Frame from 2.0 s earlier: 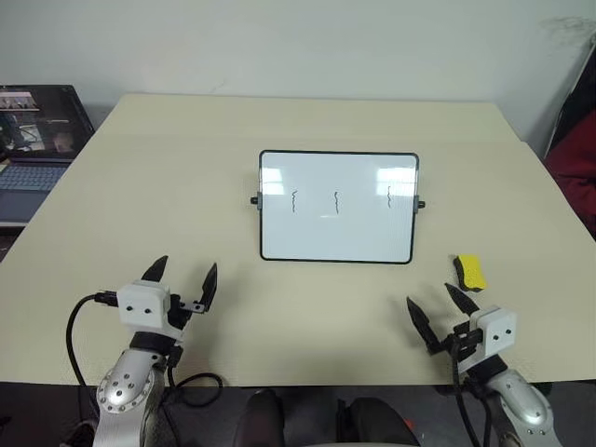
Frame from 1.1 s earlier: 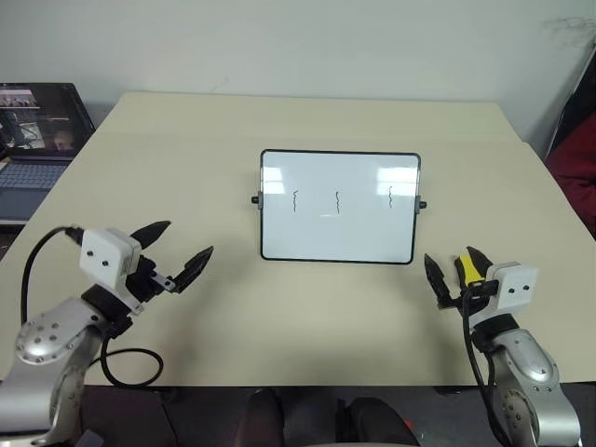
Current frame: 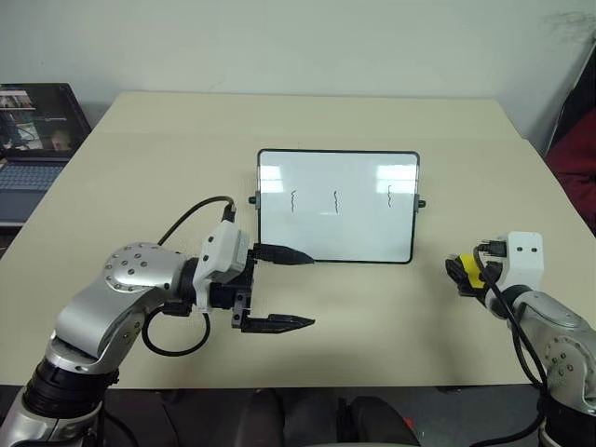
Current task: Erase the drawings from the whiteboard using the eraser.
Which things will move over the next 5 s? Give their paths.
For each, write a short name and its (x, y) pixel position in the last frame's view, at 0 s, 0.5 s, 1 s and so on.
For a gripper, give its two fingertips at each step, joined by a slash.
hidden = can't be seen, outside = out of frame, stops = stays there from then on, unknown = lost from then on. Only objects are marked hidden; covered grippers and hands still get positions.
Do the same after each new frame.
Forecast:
yellow and black eraser: (469, 273) (469, 273) (469, 273) (443, 254) (410, 231) (368, 207) (307, 178) (291, 175) (286, 192) (281, 178) (288, 180)
left gripper: (315, 262)/(316, 321) (333, 265)/(330, 329) (322, 255)/(322, 314) (283, 242)/(296, 289) (239, 224)/(266, 258) (201, 225)/(237, 250) (200, 213)/(235, 239) (217, 217)/(248, 247) (222, 230)/(249, 260) stops
right gripper: (446, 261)/(488, 262) (453, 260)/(494, 262) (452, 264)/(488, 264) (428, 249)/(451, 243) (394, 230)/(417, 219) (352, 210)/(373, 195) (295, 183)/(313, 167) (281, 182)/(300, 167) (278, 198)/(296, 183) (273, 184)/(291, 169) (280, 187)/(298, 172)

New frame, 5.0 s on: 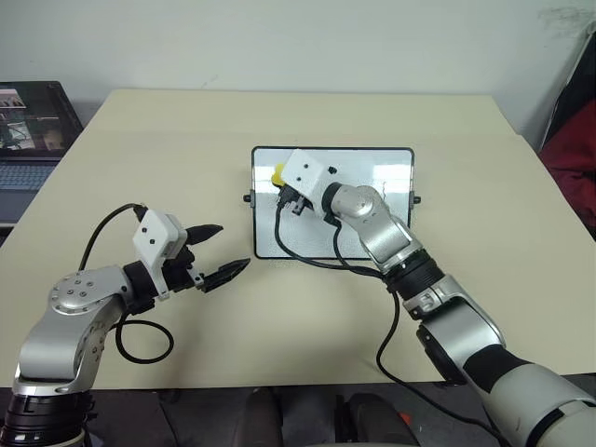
yellow and black eraser: (288, 180) (284, 214) (287, 173) (286, 191) (331, 173) (345, 162) (336, 181) (328, 215) (335, 184) (332, 188) (344, 212)
left gripper: (223, 227)/(250, 259) (225, 227)/(251, 258) (225, 227)/(251, 258) (228, 226)/(254, 258) (248, 216)/(272, 250) (254, 219)/(277, 252) (259, 219)/(279, 253) (260, 220)/(281, 254) (258, 221)/(279, 255) (256, 222)/(278, 257) (262, 221)/(282, 257)
right gripper: (280, 187)/(298, 172) (277, 222)/(295, 207) (277, 181)/(296, 166) (278, 197)/(296, 183) (319, 178)/(337, 163) (334, 167)/(354, 153) (327, 186)/(346, 172) (319, 220)/(338, 206) (327, 190)/(346, 176) (324, 194)/(342, 180) (334, 217)/(353, 202)

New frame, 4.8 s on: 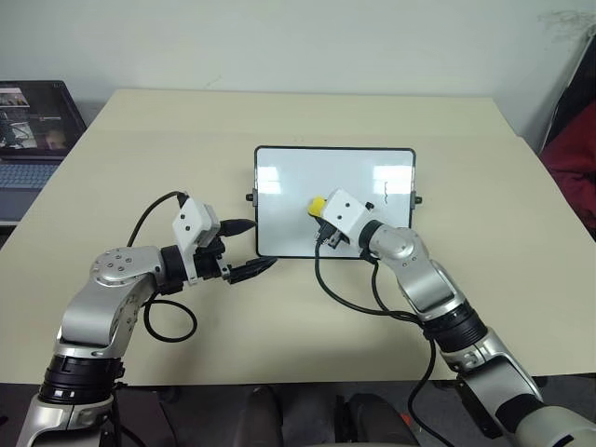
yellow and black eraser: (324, 212) (374, 211) (407, 204) (428, 215) (394, 239) (389, 197) (384, 182) (381, 206) (386, 189) (387, 181) (378, 210)
left gripper: (257, 223)/(277, 259) (270, 218)/(290, 255) (283, 219)/(301, 258) (292, 222)/(309, 261) (285, 218)/(305, 255) (289, 215)/(309, 252) stops
right gripper: (316, 219)/(334, 205) (361, 214)/(380, 197) (393, 207)/(414, 192) (413, 218)/(436, 204) (377, 240)/(398, 225) (376, 200)/(396, 186) (375, 186)/(395, 173) (372, 210)/(391, 197) (377, 193)/(397, 181) (378, 186)/(398, 173) (369, 215)/(388, 202)

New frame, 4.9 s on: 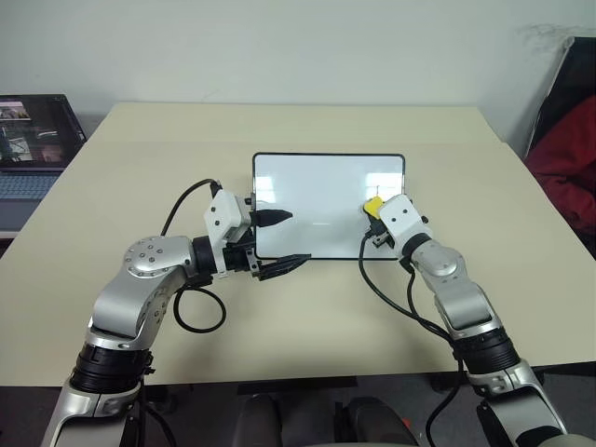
yellow and black eraser: (377, 211) (379, 204) (382, 197) (382, 197) (388, 184) (380, 210) (388, 229) (453, 261) (456, 259) (460, 256) (462, 255)
left gripper: (293, 215)/(312, 254) (292, 215)/(311, 253) (292, 214)/(311, 252) (292, 214)/(311, 253) (291, 215)/(311, 254) (291, 216)/(310, 256) (297, 221)/(314, 263) (323, 239)/(332, 290) (326, 241)/(333, 293) (330, 244)/(334, 296) (316, 228)/(327, 276)
right gripper: (369, 216)/(387, 204) (371, 209)/(390, 196) (373, 201)/(392, 189) (373, 202)/(392, 189) (380, 190)/(399, 177) (372, 215)/(390, 202) (378, 233)/(397, 220) (440, 264)/(461, 250) (442, 260)/(465, 247) (445, 256)/(469, 244) (438, 234)/(471, 223)

